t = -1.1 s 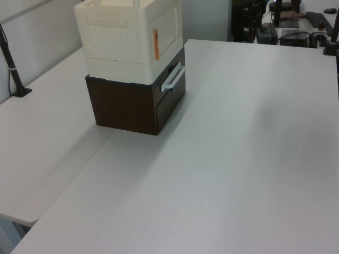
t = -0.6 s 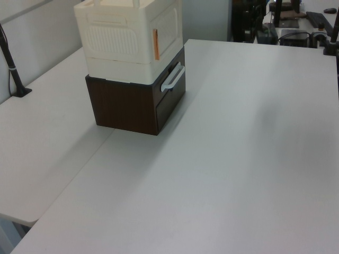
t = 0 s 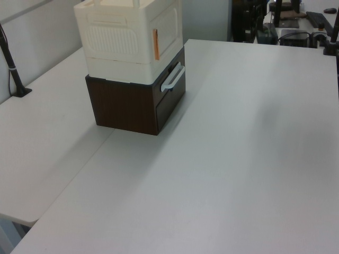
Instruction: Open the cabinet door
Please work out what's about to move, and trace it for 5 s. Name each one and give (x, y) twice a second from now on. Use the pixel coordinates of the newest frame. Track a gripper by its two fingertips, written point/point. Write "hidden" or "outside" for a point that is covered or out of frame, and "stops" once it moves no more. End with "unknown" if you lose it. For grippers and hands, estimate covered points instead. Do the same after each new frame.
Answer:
gripper: (259, 30)/(249, 39) (250, 33)/(242, 43) (219, 24)/(210, 33) (194, 23)/(183, 33) (180, 26)/(169, 36) (175, 31)/(164, 39) (168, 34)/(158, 43) (162, 38)/(153, 45) (156, 41)/(154, 43) (156, 41)/(154, 43) (164, 41)/(162, 43)

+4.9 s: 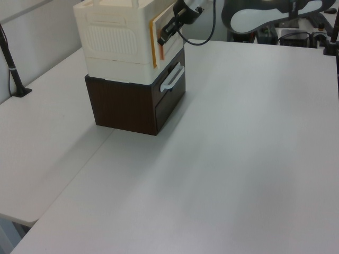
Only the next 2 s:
cream cabinet door with orange handle: (167, 32) (177, 33) (200, 30) (209, 26) (213, 22)
gripper: (162, 41)/(160, 43) (182, 40)/(180, 42) (235, 21)/(231, 30) (259, 11)/(254, 20) (267, 15)/(260, 23)

